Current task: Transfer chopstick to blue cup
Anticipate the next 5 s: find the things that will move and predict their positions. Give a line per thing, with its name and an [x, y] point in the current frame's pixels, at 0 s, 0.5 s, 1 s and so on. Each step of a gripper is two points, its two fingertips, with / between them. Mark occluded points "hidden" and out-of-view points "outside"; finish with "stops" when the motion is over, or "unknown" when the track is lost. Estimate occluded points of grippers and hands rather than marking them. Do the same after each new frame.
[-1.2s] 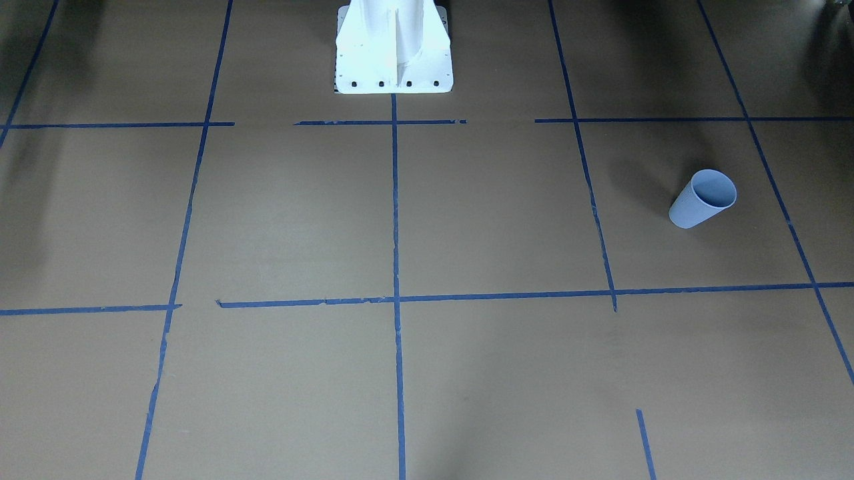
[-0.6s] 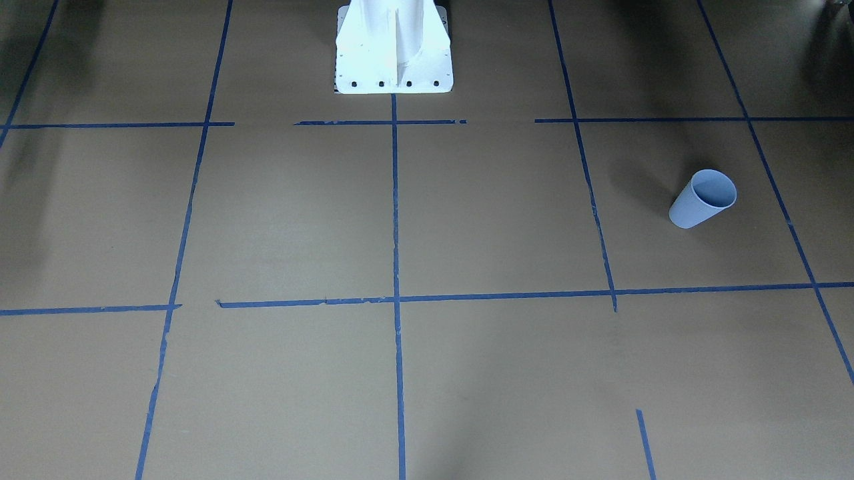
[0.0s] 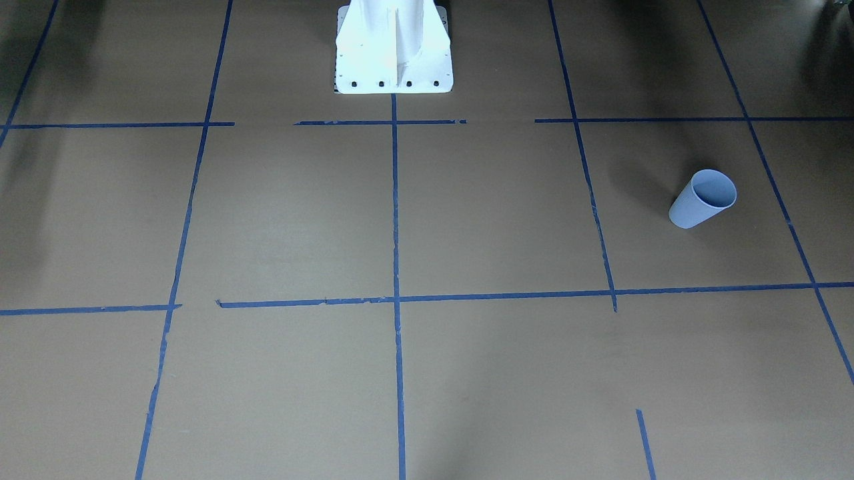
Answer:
blue cup: [702, 199] [702, 199] [702, 199] [702, 199] [692, 201] [591, 193] [445, 180] [419, 181] [393, 181] stops
robot's left gripper: outside outside/[845, 163] [806, 178]/[762, 174] [750, 189]/[709, 187] [729, 195]/[706, 193] [633, 205]/[631, 205] [453, 172]/[451, 172] [413, 174]/[410, 174] [407, 176]/[405, 176] [410, 176]/[398, 177] [445, 166]/[402, 168]

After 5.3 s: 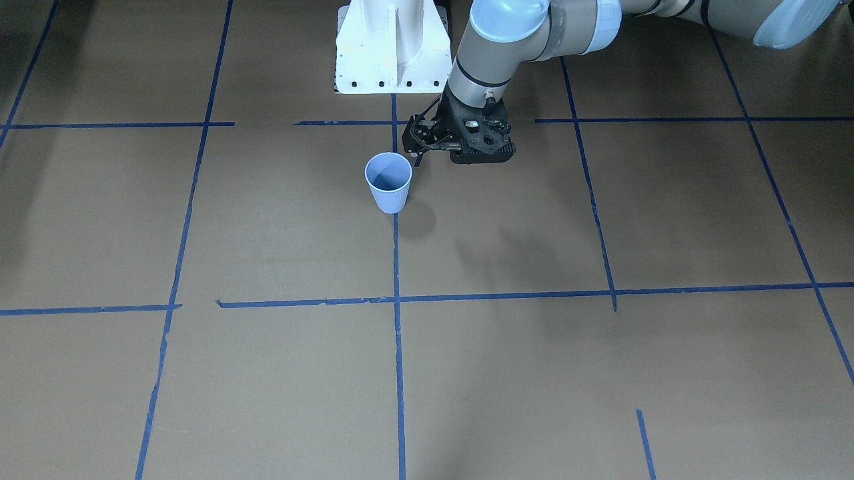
pink chopstick: hidden hidden hidden hidden hidden hidden hidden hidden hidden [72, 203] [212, 185]
robot's left gripper: [464, 161]/[416, 163] [469, 158]/[421, 161] [470, 156]/[422, 159] [471, 156]/[424, 159] [471, 156]/[423, 159] [471, 156]/[424, 159] [473, 156]/[425, 160] [474, 158]/[426, 161] [474, 157]/[426, 159] [494, 153]/[445, 155] [522, 157]/[473, 159]
robot's right gripper: outside outside outside outside outside outside outside outside outside [21, 201]/[17, 204] [256, 170]/[252, 174]

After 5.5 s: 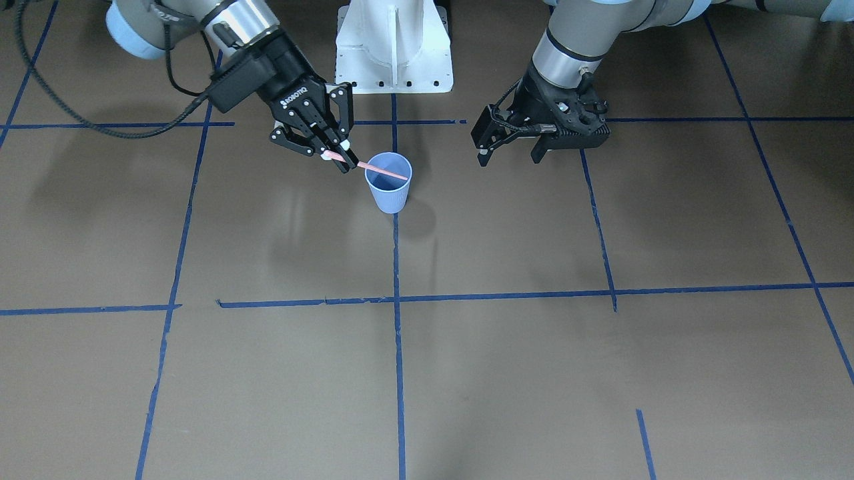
pink chopstick: [366, 165] [369, 173] [372, 181] [375, 187] stops
robot's left gripper: [530, 161]/[481, 164] [529, 161]/[480, 163] [528, 159]/[480, 162] [530, 159]/[481, 162] [588, 162]/[538, 159] [715, 162]/[662, 154] outside/[807, 139] outside outside outside outside
robot's right gripper: [354, 170]/[349, 172] [356, 176]/[351, 178] [361, 170]/[356, 172] [368, 162]/[338, 174] [302, 147]/[252, 167] [105, 183]/[49, 204] outside outside outside outside outside

